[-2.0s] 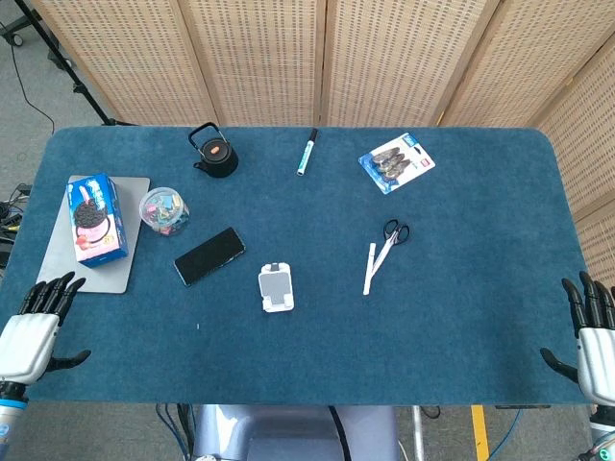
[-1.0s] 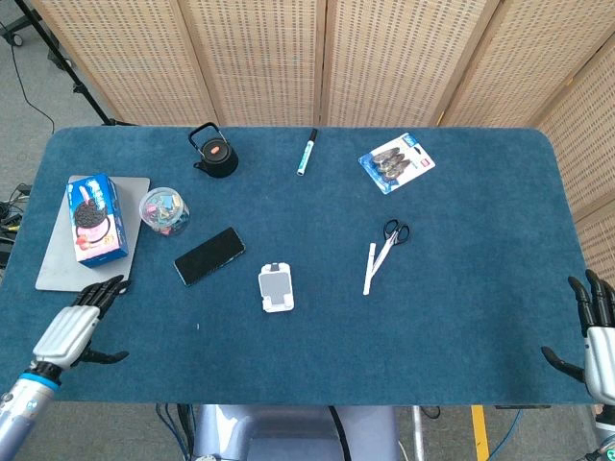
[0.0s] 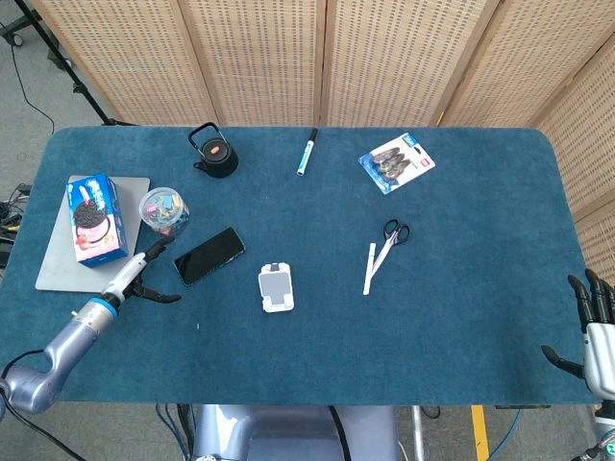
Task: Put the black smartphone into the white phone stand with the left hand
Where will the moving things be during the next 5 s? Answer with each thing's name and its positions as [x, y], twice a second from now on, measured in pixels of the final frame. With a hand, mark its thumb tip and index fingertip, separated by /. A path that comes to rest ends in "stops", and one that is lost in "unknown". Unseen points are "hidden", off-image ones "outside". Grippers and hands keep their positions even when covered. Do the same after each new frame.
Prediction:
black smartphone: [209, 256] [211, 256] [221, 255] [228, 257] stops
left robot hand: [181, 297]/[174, 239] [195, 303]/[191, 245] [208, 318]/[206, 262] [212, 330]/[213, 268] [187, 310]/[206, 251] [179, 265]/[215, 228] [199, 266]/[237, 244] [213, 271]/[257, 257] [213, 272]/[264, 262] [214, 273]/[258, 269] [212, 272]/[246, 270]
right robot hand: [542, 347]/[569, 276] [543, 347]/[570, 276] [545, 347]/[573, 277] [546, 347]/[574, 277] [548, 345]/[578, 275] [551, 342]/[581, 273] [555, 339]/[586, 270] [557, 339]/[588, 271] [561, 339]/[594, 270] [561, 340]/[593, 271] [556, 342]/[587, 273]

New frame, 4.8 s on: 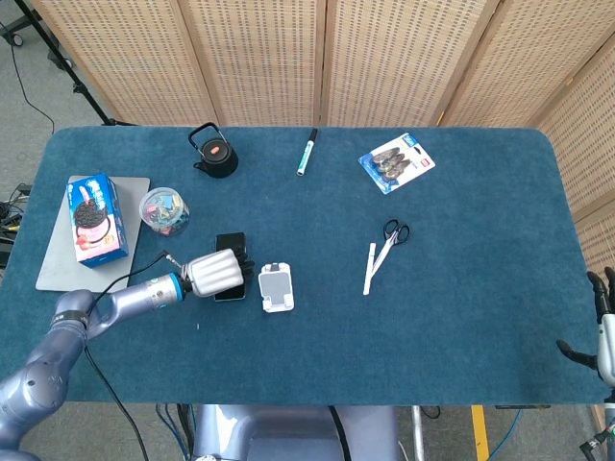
black smartphone: [230, 267] [222, 245] [228, 234] [247, 237] [263, 247] [270, 255] [275, 259] [271, 261] stops
left robot hand: [215, 279]/[250, 277] [207, 261]/[240, 260] [209, 256]/[243, 262] [218, 261]/[268, 271] [236, 270]/[285, 272] [247, 276]/[292, 272] [252, 277]/[295, 273] stops
right robot hand: [557, 341]/[588, 273] [554, 343]/[584, 274] [549, 345]/[578, 275] [552, 348]/[585, 277] [552, 352]/[583, 280] [550, 352]/[580, 280] stops

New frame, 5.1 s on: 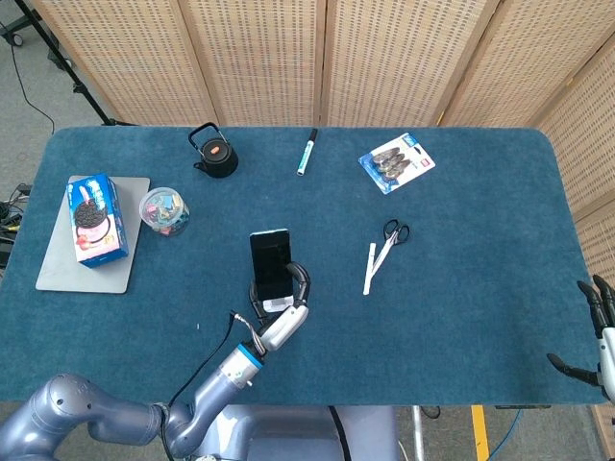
left robot hand: [253, 281]/[292, 271] [256, 285]/[293, 274] [254, 287]/[290, 276] [251, 287]/[288, 275] [253, 292]/[288, 278] [253, 290]/[289, 278] [252, 288]/[288, 277] [252, 291]/[288, 277] [250, 293]/[282, 274] [243, 278]/[269, 252] [199, 281]/[273, 211]
right robot hand: [548, 354]/[578, 281] [547, 354]/[577, 281] [547, 354]/[577, 281] [547, 354]/[577, 281] [547, 355]/[578, 282] [547, 355]/[577, 282] [547, 356]/[577, 282] [547, 356]/[577, 283] [543, 358]/[571, 284] [537, 359]/[563, 286] [535, 359]/[560, 286]

